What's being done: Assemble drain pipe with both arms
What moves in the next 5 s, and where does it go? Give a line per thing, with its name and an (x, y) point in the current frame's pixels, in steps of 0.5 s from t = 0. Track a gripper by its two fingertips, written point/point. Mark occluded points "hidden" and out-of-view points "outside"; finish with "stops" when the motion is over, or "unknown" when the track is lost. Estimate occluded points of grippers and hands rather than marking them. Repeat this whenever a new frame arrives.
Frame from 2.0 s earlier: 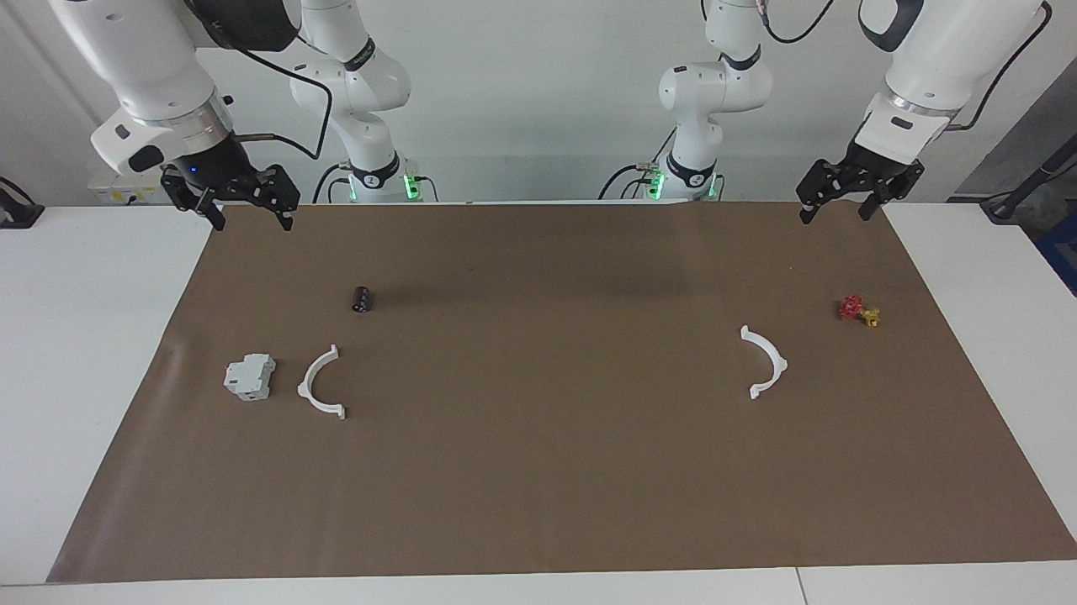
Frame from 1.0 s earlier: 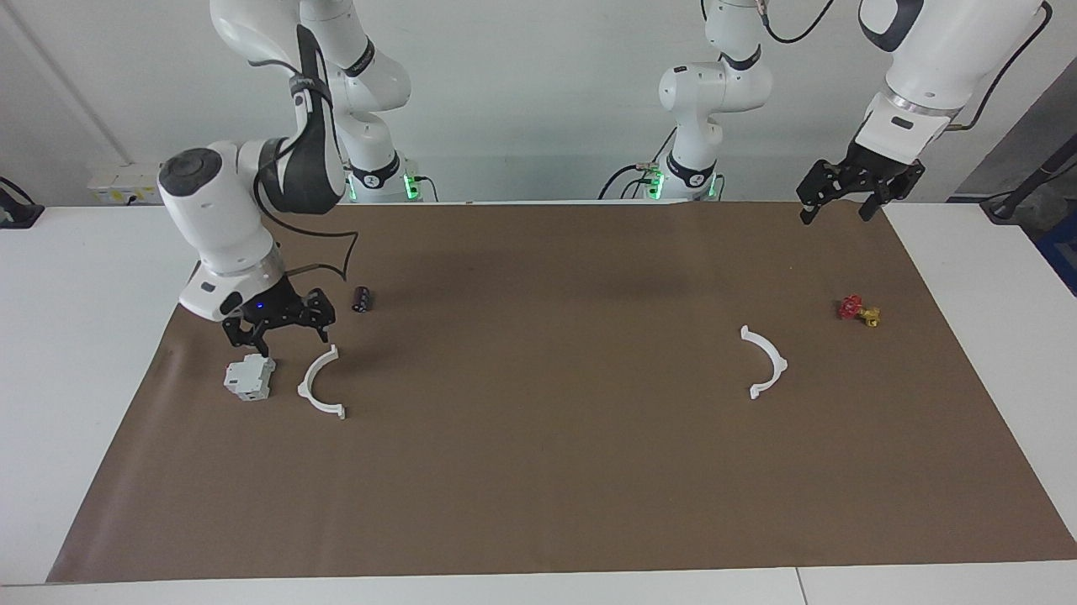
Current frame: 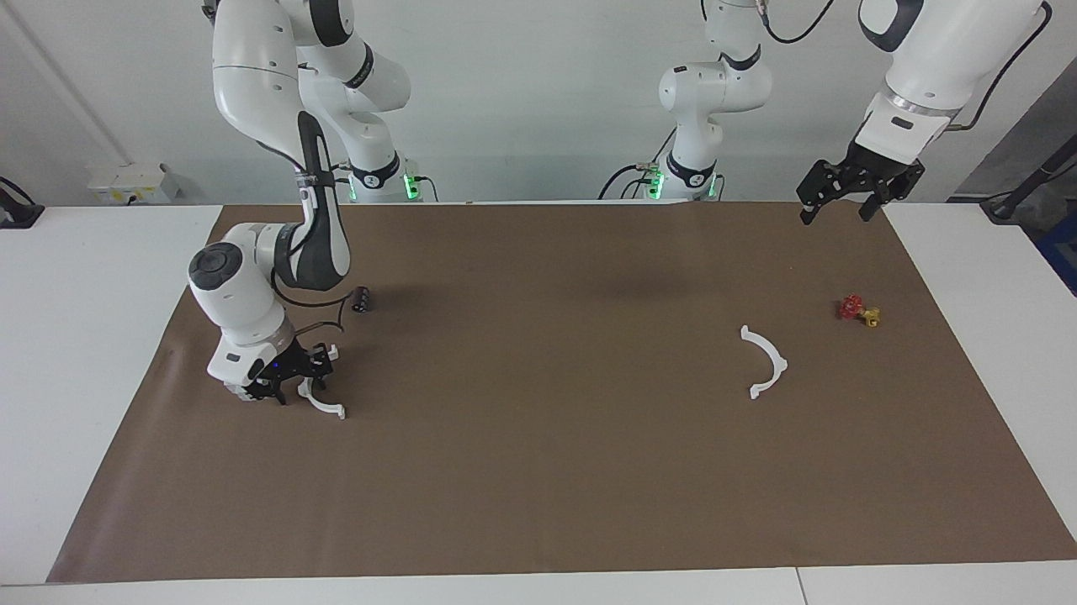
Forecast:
white half-ring pipe clamp: (320, 383) (326, 383) (400, 376) (498, 356) (531, 353) (540, 350) stops
robot's left gripper: (810, 220)/(865, 216) (812, 220)/(867, 215) (812, 220)/(867, 216) (812, 220)/(867, 216) (813, 220)/(867, 216) (813, 220)/(867, 216) (813, 220)/(867, 216) (813, 220)/(867, 216) (811, 248)/(864, 242) (796, 284)/(844, 278) (782, 328)/(827, 322)
robot's right gripper: (283, 401)/(320, 387) (302, 399)/(313, 395) (383, 385)/(394, 383) (478, 361)/(489, 360) (511, 359)/(521, 358) (521, 357)/(530, 356) (520, 358)/(530, 357) (515, 356)/(541, 352) (415, 337)/(467, 339) (285, 309)/(340, 316) (221, 242)/(282, 247)

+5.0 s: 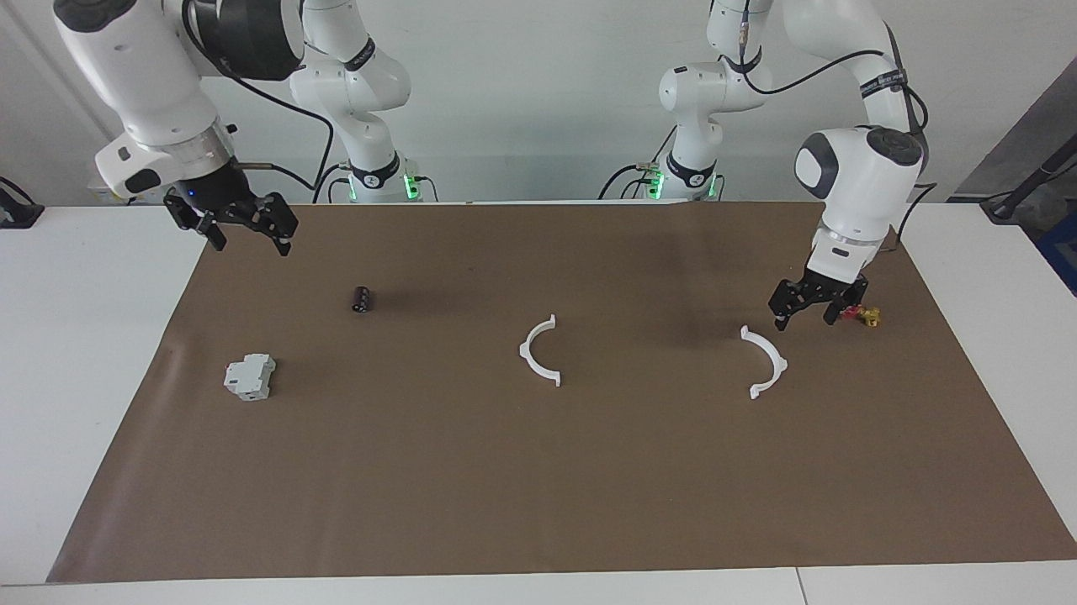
white half-ring pipe clamp: (766, 361) (766, 361) (766, 361) (766, 361) (766, 361) (752, 365) (705, 361) (647, 353) (593, 346) (583, 345) (575, 344)
robot's left gripper: (783, 327)/(829, 320) (768, 346)/(811, 340) (764, 363)/(805, 356) (761, 364)/(802, 357) (766, 368)/(794, 362) (766, 369)/(774, 367) (725, 354)/(734, 352) (640, 339)/(649, 338) (600, 350)/(610, 349) (590, 347)/(600, 347) (587, 348)/(597, 348)
robot's right gripper: (223, 246)/(283, 251) (227, 230)/(288, 233) (217, 226)/(280, 226) stops

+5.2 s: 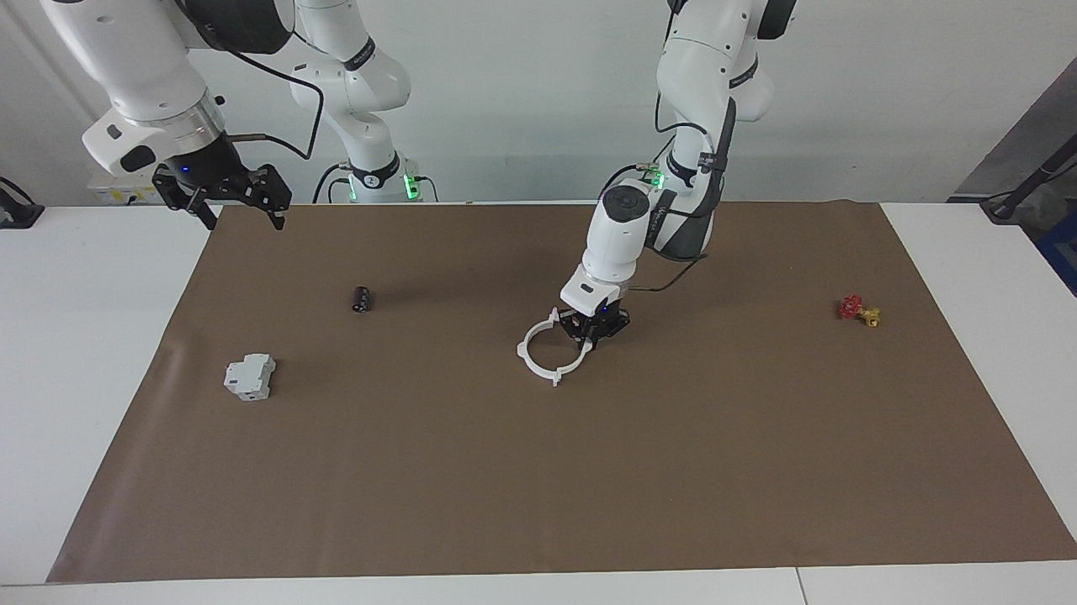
robot's left gripper: (581, 347)/(591, 347) (579, 347)/(588, 347) (578, 348)/(588, 348) (578, 349)/(588, 348) (579, 349)/(588, 349) (579, 349)/(589, 349) (567, 348)/(605, 346) (568, 348)/(610, 345) (613, 335)/(658, 326) (736, 309)/(785, 302) (809, 270)/(860, 265)

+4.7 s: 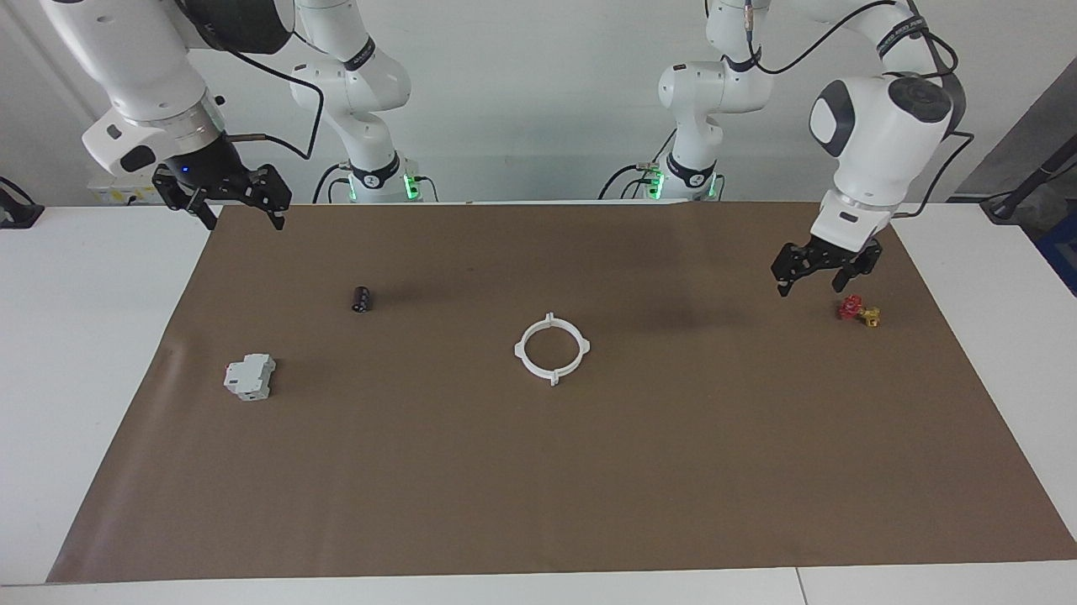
robot's left gripper: (786, 292)/(837, 287) (820, 250)/(870, 243) (846, 236)/(895, 227) (828, 249)/(879, 244) (780, 235)/(837, 234) (808, 236)/(863, 230) (826, 228)/(880, 220) (827, 228)/(883, 220) (822, 226)/(878, 220) (823, 224)/(880, 218) (815, 228)/(874, 223)

